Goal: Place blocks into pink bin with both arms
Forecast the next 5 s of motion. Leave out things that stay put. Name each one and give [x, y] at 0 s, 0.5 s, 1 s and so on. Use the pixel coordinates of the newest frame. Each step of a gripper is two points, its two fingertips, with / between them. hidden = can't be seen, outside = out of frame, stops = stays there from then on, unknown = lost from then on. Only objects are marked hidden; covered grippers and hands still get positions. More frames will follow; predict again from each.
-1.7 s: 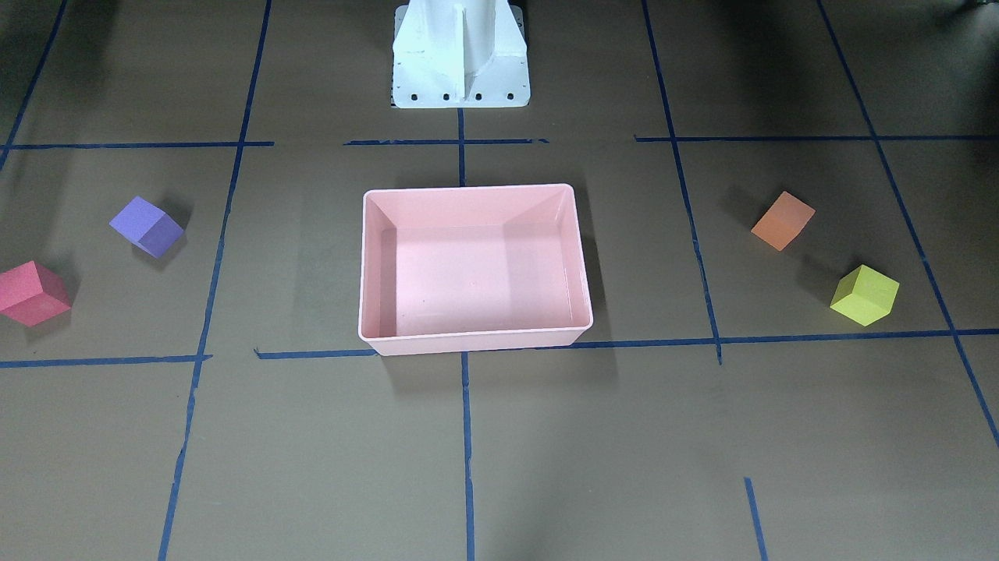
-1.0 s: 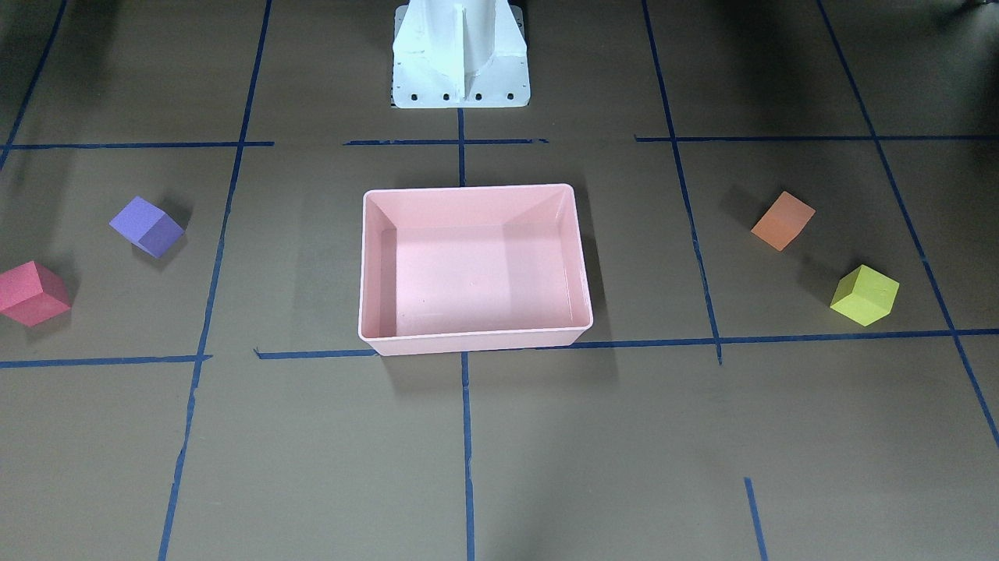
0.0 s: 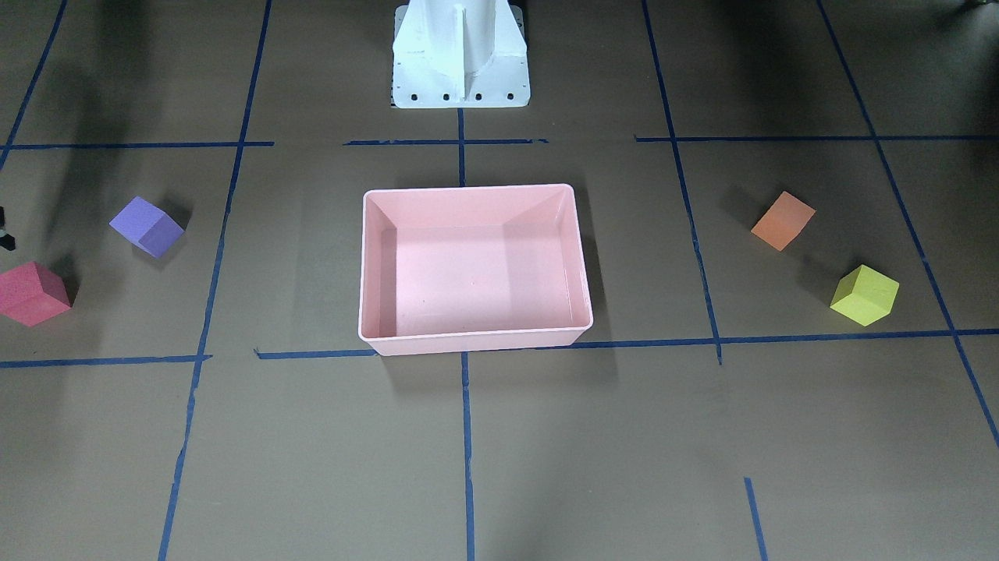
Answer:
red block: [31, 293] [31, 293] [31, 293] [36, 293] [44, 292] [57, 291] [225, 264] [316, 268] [374, 285] [409, 296] [409, 296]
robot's left gripper: outside outside outside outside outside outside outside outside outside outside outside/[984, 215]
robot's right gripper: [12, 247]/outside [44, 255]/outside [37, 275]/outside [53, 277]/outside [61, 284]/[18, 302] [80, 278]/[36, 295] [240, 255]/[196, 265] [408, 239]/[365, 240] [442, 233]/[378, 233] [354, 245]/[285, 253] [146, 263]/[69, 287]

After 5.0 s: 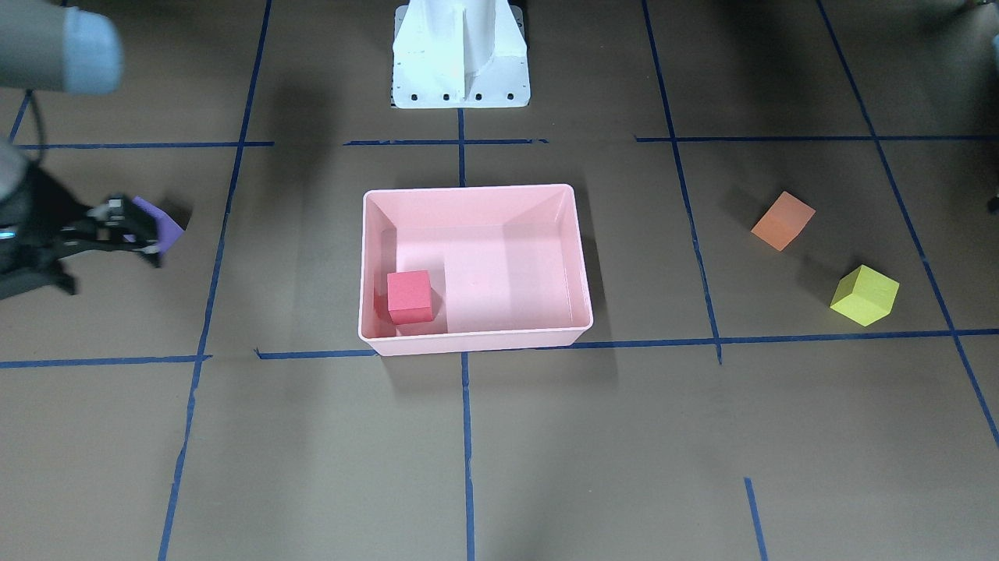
yellow block: [865, 295] [865, 295] [865, 295] [865, 295] [865, 295] [865, 295] [864, 295] [862, 295] [844, 307] [791, 330] [706, 327]
robot's left gripper: outside/[993, 214] [947, 255]/[892, 225] [930, 278]/[875, 249] [903, 300]/[851, 273] [892, 301]/[841, 273] [897, 302]/[845, 275] [896, 302]/[844, 276] [881, 301]/[833, 276] [858, 309]/[826, 292] [823, 341]/[789, 325] [710, 334]/[672, 322]
robot's right gripper: [161, 263]/[84, 286] outside outside outside stops

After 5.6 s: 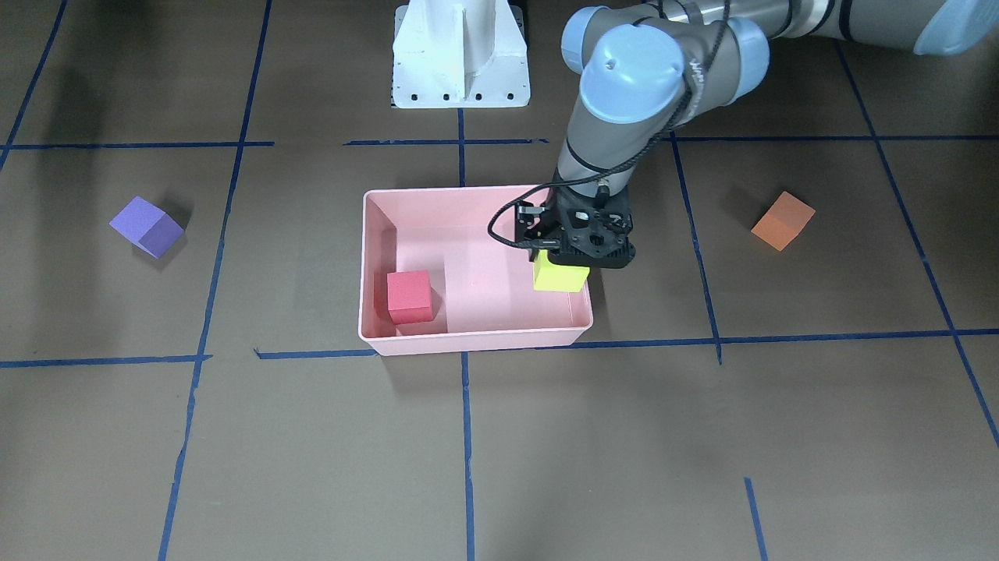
yellow block: [560, 268] [556, 276] [551, 285] stops
purple block: [147, 226] [147, 226] [147, 226] [147, 226] [147, 226] [155, 227] [163, 227] [189, 223] [266, 201] [326, 208] [375, 229]
robot's left gripper: [580, 263]/[536, 260] [596, 247]/[535, 238] [660, 255]/[601, 234] [743, 277]/[684, 247] [757, 277]/[699, 246] [758, 277]/[699, 246] [757, 277]/[699, 246] [764, 275]/[705, 244] [828, 257]/[769, 233] [858, 251]/[799, 228] [859, 251]/[800, 228]
robot's right gripper: outside outside [31, 213]/outside [116, 210]/[61, 249] [140, 203]/[91, 240] [156, 206]/[111, 242] [165, 215]/[135, 241] [201, 212]/[171, 234] [304, 187]/[266, 200] [399, 167]/[360, 170] [418, 168]/[365, 170]

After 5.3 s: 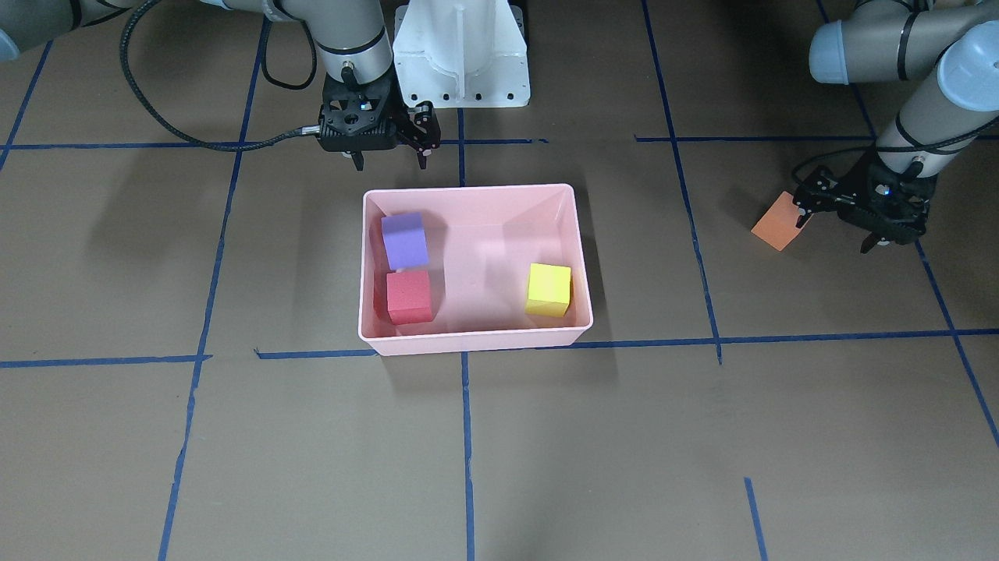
orange block: [782, 220] [782, 220] [782, 220] [782, 220] [782, 220] [770, 220] [758, 221] [718, 218] [632, 209] [551, 202] [544, 225]
robot's left gripper: [860, 251]/[801, 228] [867, 245]/[809, 222] [866, 238]/[812, 212] [832, 234]/[783, 207] [820, 233]/[773, 207] [806, 234]/[761, 208] [778, 235]/[746, 215] [744, 239]/[712, 222] [652, 224]/[613, 215] [574, 203]/[527, 196] [598, 192]/[536, 184]
robot's right gripper: [415, 172]/[357, 174] [371, 179]/[307, 184] [275, 178]/[207, 192] [191, 172]/[119, 191] [175, 172]/[103, 190] [172, 172]/[100, 190] [171, 172]/[99, 190] [159, 175]/[86, 192] [89, 181]/[14, 204] [55, 185]/outside [46, 184]/outside

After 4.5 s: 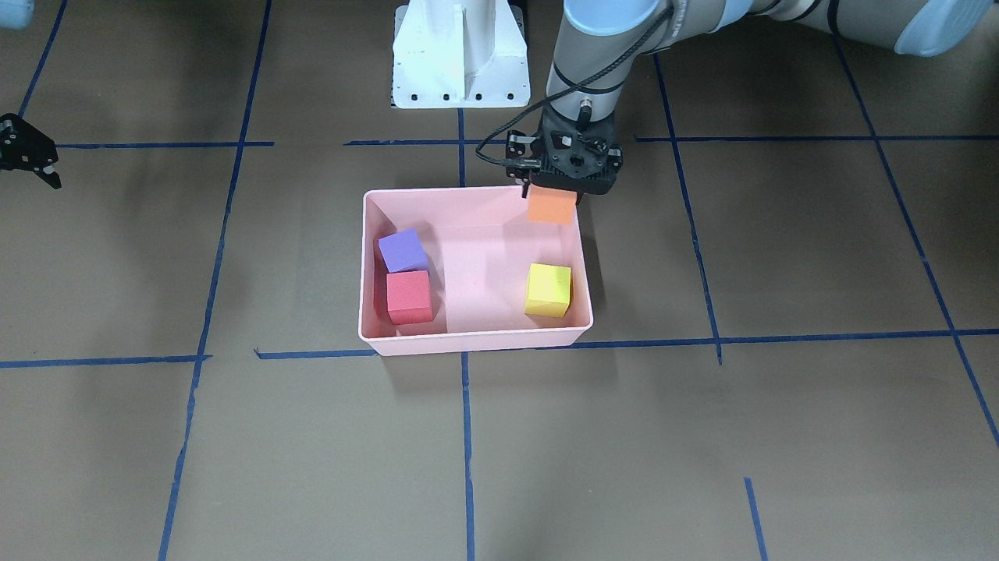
orange block: [551, 201] [544, 224] [538, 247] stops
robot's left gripper: [574, 203]/[529, 197] [594, 191]/[532, 184] [701, 226]/[637, 211] [920, 274]/[849, 249] outside outside outside stops
robot's right gripper: [56, 185]/outside [48, 184]/outside outside outside outside stops

